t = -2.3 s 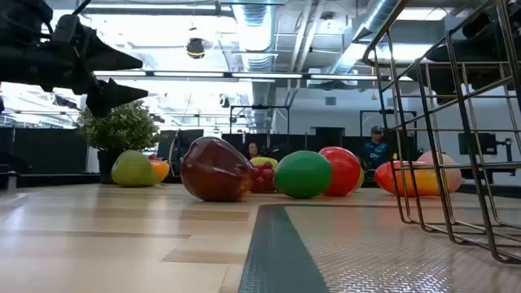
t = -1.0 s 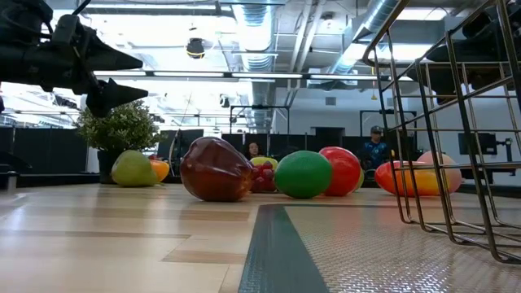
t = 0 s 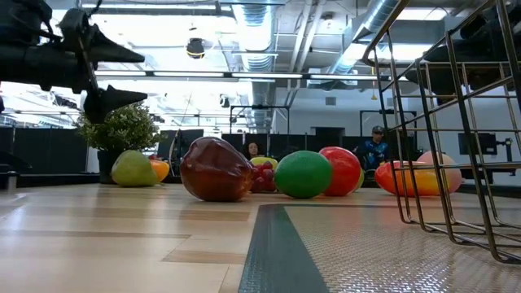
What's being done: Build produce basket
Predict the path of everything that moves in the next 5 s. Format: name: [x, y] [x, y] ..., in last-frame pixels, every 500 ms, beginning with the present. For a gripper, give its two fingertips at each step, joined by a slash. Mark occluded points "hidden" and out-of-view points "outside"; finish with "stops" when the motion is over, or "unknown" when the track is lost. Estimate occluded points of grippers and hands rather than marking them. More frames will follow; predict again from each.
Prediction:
pink peach: [438, 173] [438, 173] [438, 173] [438, 173] [438, 173] [438, 173] [437, 173] [436, 171] [437, 158] [434, 70] hidden
robot's left gripper: [145, 98]/[143, 62] [143, 104]/[147, 65] [142, 98]/[146, 60] [144, 76]/[142, 37] [142, 45]/[137, 2] [152, 45]/[153, 4] stops
robot's right gripper: [421, 61]/[404, 81] [415, 39]/[404, 72] [410, 7]/[404, 39] [386, 40]/[401, 51] [417, 77]/[432, 82] [427, 121]/[460, 124] [413, 157]/[447, 157] [420, 177]/[452, 172] [427, 168]/[451, 166] [396, 66]/[415, 86] outside

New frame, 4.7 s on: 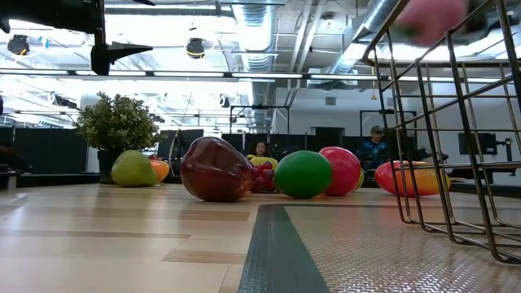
robot's left gripper: [153, 48]/[155, 7] [155, 43]/outside [154, 46]/[154, 2] [152, 54]/[154, 11] [150, 63]/[154, 21] [148, 68]/[154, 27] stops
robot's right gripper: outside/[429, 32] outside outside outside outside outside outside [397, 46]/[419, 54] [396, 135]/[418, 133] [393, 173]/[416, 172] [399, 189]/[417, 186]

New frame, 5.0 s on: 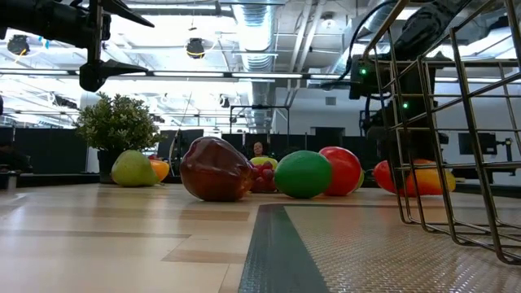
red-yellow mango: [414, 177] [409, 81] hidden hidden hidden hidden hidden hidden hidden hidden hidden
green lime: [303, 174] [303, 174] [303, 174] [303, 174] [303, 174] [303, 174] [303, 174] [303, 174] [303, 174] [297, 174] [290, 174]
robot's left gripper: [148, 70]/[154, 29] [148, 69]/[154, 29] [148, 69]/[154, 28] [147, 70]/[154, 30] [145, 76]/[153, 36] [145, 76]/[153, 36] [145, 76]/[153, 36] [145, 76]/[153, 36] [145, 76]/[153, 37] [143, 80]/[152, 40] [143, 80]/[152, 41]
robot's right gripper: [399, 189]/[417, 186] [384, 112]/[398, 121] outside outside outside outside outside outside [354, 72]/[380, 77] [319, 126]/[355, 124] [313, 152]/[353, 158]

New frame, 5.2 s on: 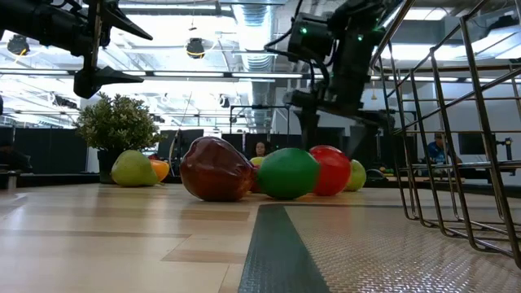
red pomegranate: [326, 170] [329, 171] [329, 76] hidden hidden hidden hidden hidden [515, 153] [518, 154] [519, 154]
robot's left gripper: [143, 80]/[152, 41] [143, 80]/[152, 42] [143, 80]/[152, 42] [142, 82]/[151, 44] [142, 83]/[151, 44] [140, 86]/[150, 47] [140, 86]/[150, 47] [140, 86]/[150, 48] [138, 89]/[149, 51] [137, 91]/[148, 54] [137, 92]/[148, 55]
robot's right gripper: [306, 158]/[347, 166] [310, 165]/[344, 172] [302, 76]/[327, 98] outside outside outside outside outside outside/[380, 5] [308, 76]/[297, 93] [291, 162]/[280, 163]

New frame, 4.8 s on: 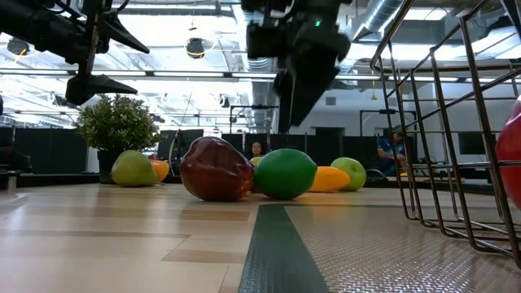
green lime: [285, 173] [284, 174] [290, 148] hidden hidden hidden hidden hidden hidden hidden hidden
robot's right gripper: [294, 127]/[283, 134] [282, 170]/[274, 170] [285, 147]/[281, 150] outside outside outside outside outside outside [260, 43]/[269, 66] [205, 125]/[222, 138]

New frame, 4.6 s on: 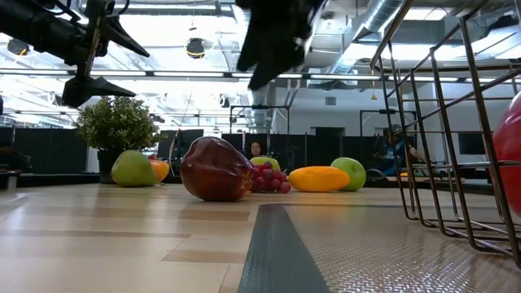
dark red apple: [217, 169] [204, 169] [193, 168] [190, 168] [192, 168] [190, 168] [201, 166] [213, 160] [325, 14] [506, 2] [506, 30]
robot's right gripper: [239, 70]/[251, 90] [199, 145]/[218, 154] [194, 153]/[213, 161] [202, 125]/[210, 133] [184, 79]/[200, 105] [181, 95]/[202, 118] [174, 173]/[203, 184] [188, 151]/[211, 165] outside/[313, 16] outside/[491, 13] outside/[516, 93]

